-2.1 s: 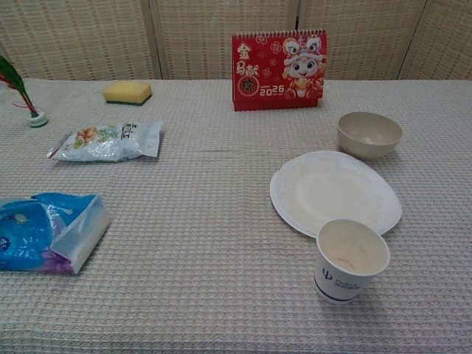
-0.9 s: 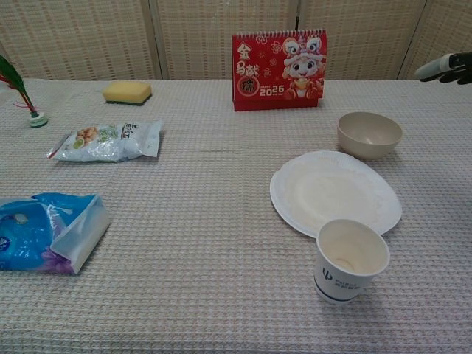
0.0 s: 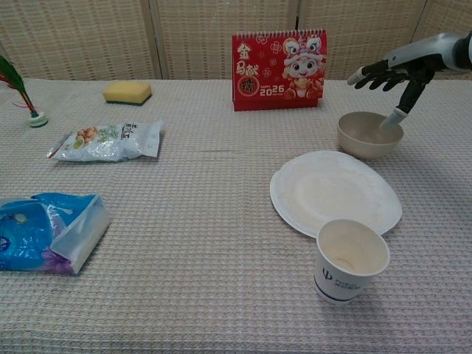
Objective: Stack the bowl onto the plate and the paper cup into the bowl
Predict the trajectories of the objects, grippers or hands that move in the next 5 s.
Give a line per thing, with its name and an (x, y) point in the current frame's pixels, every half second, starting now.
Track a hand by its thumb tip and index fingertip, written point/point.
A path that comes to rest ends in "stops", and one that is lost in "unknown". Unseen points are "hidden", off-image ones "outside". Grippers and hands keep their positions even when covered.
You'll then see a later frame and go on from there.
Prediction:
beige bowl: (369, 136) (369, 136) (369, 136) (366, 131) (359, 121) (360, 143) (348, 181) (345, 184) stops
five-fingered robot hand: (381, 128)/(348, 82) (369, 139)/(344, 96) (371, 147)/(345, 107) (366, 141)/(341, 102) (359, 131)/(331, 91) (369, 159)/(325, 110) (358, 201)/(311, 149) (371, 203)/(313, 142) (396, 189)/(320, 116) (418, 243)/(305, 156) (420, 268)/(314, 202)

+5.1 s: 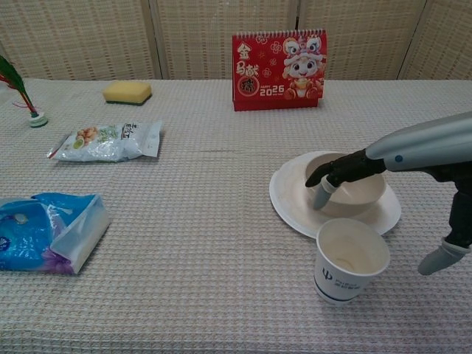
white paper cup: (350, 260) (350, 260) (346, 252) (339, 209) (344, 160) (355, 161) (354, 172) (353, 176) (348, 177) stops
five-fingered robot hand: (420, 271)/(315, 208) (407, 286)/(308, 226) (378, 272)/(312, 231) (360, 221)/(313, 186) (362, 168)/(322, 136) (370, 169)/(334, 141) (368, 179)/(333, 153) (373, 183)/(334, 153) (393, 169)/(334, 119) (446, 110)/(398, 54) outside

